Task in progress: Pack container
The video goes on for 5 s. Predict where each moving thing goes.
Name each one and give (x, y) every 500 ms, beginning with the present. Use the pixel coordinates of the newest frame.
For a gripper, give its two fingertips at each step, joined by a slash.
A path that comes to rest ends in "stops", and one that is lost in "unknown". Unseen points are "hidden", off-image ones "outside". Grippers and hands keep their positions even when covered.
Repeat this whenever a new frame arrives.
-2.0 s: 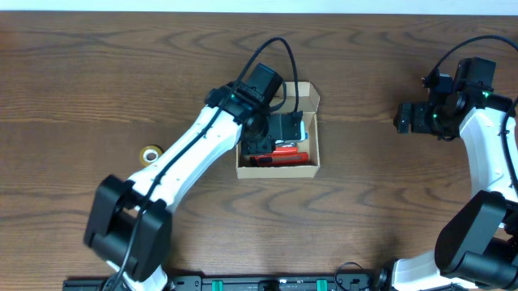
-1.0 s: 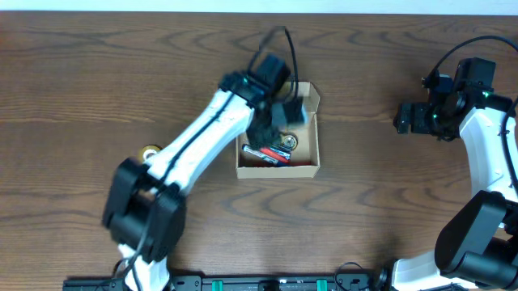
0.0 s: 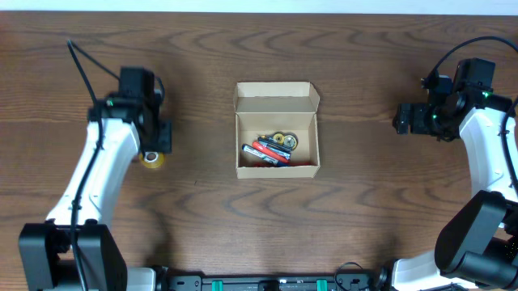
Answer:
yellow tape roll: (151, 156) hidden hidden hidden hidden (222, 100) hidden hidden hidden hidden hidden
robot's left gripper: (145, 141)/(168, 142) (153, 158)/(178, 158) (156, 157)/(182, 157) (159, 158)/(185, 158) (174, 157)/(175, 157) (197, 106)/(199, 106) (274, 129)/(274, 131) (274, 135)/(274, 137) (272, 148)/(272, 149) (270, 144)/(271, 162) (256, 89)/(268, 113)
robot's right gripper: (396, 122)/(435, 125) (395, 123)/(434, 126) (395, 125)/(433, 128) (394, 126)/(433, 129) (394, 126)/(433, 129) (394, 126)/(433, 129) (395, 125)/(433, 128) (395, 125)/(433, 128) (395, 125)/(433, 128) (395, 125)/(433, 128) (402, 118)/(421, 119)

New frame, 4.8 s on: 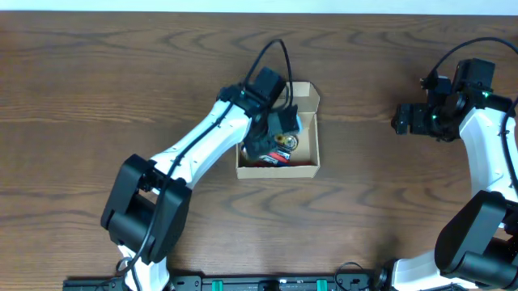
robot's left gripper: (267, 127)/(272, 151) (219, 65)/(221, 66) (164, 66)/(165, 66) (195, 103)/(195, 103) (207, 103)/(208, 103) (221, 103)/(221, 103) (221, 99)/(221, 98) (221, 98)/(221, 98) (221, 99)/(221, 99) (221, 100)/(221, 100) (234, 104)/(234, 104)
robot's right gripper: (395, 121)/(433, 125) (412, 114)/(412, 114) (400, 114)/(400, 114) (351, 124)/(351, 124) (339, 115)/(339, 115) (335, 113)/(335, 113) (328, 99)/(328, 99) (318, 98)/(318, 98) (320, 100)/(320, 100) (314, 117)/(314, 117) (311, 110)/(311, 110)

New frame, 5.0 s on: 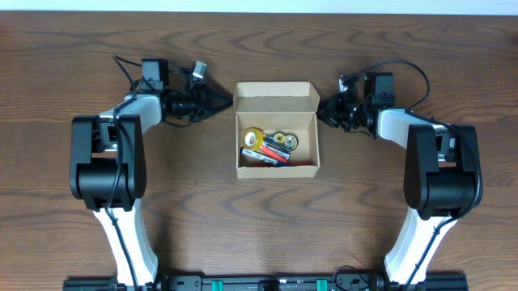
cardboard box: (277, 130) (277, 127) (276, 124) (273, 120) (270, 115) (268, 112) (269, 115) (273, 131) (276, 142) stops
robot's left gripper: (234, 104)/(234, 104) (237, 105)/(238, 105) (237, 104)/(237, 104) (237, 100)/(237, 99) (237, 89)/(237, 88) (238, 86)/(239, 86) (236, 81)/(236, 80) (251, 88)/(251, 88) (247, 131)/(247, 131) (142, 116)/(157, 118) (132, 115)/(144, 115)
robot's right gripper: (311, 110)/(311, 110) (303, 107)/(303, 107) (302, 106)/(302, 106) (303, 101)/(303, 101) (305, 94)/(305, 94) (306, 83)/(306, 83) (306, 82)/(306, 82) (306, 83)/(306, 83) (340, 101)/(340, 101) (333, 81)/(340, 80) (291, 109)/(291, 109)

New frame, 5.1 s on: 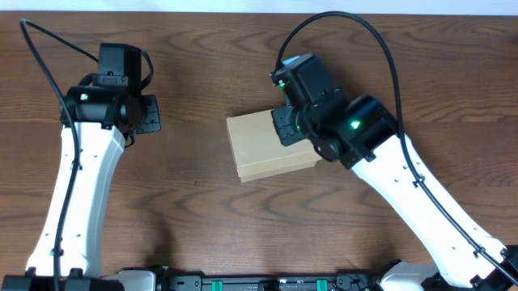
robot's left gripper: (133, 115)/(146, 114) (144, 131)/(154, 130) (144, 130)/(155, 130) (144, 130)/(155, 130) (131, 104)/(170, 104) (125, 123)/(164, 123) (118, 169)/(164, 168) (121, 183)/(166, 183) (123, 207)/(166, 207) stops
robot's right gripper: (287, 113)/(287, 113) (285, 135)/(285, 135) (274, 152)/(274, 152) (270, 146)/(270, 146) (330, 79)/(356, 81) (381, 68)/(411, 77) (381, 140)/(412, 146) (372, 143)/(416, 151) (372, 143)/(416, 151) (382, 133)/(428, 140) (364, 152)/(410, 150)

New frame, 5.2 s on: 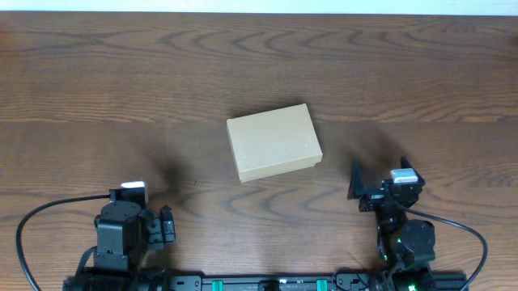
robot's left gripper: (123, 208)/(166, 208) (123, 208)/(166, 208) (123, 208)/(166, 208) (123, 208)/(166, 208) (123, 207)/(166, 207) (114, 162)/(161, 161) (121, 164)/(165, 163) (127, 163)/(170, 165) stops

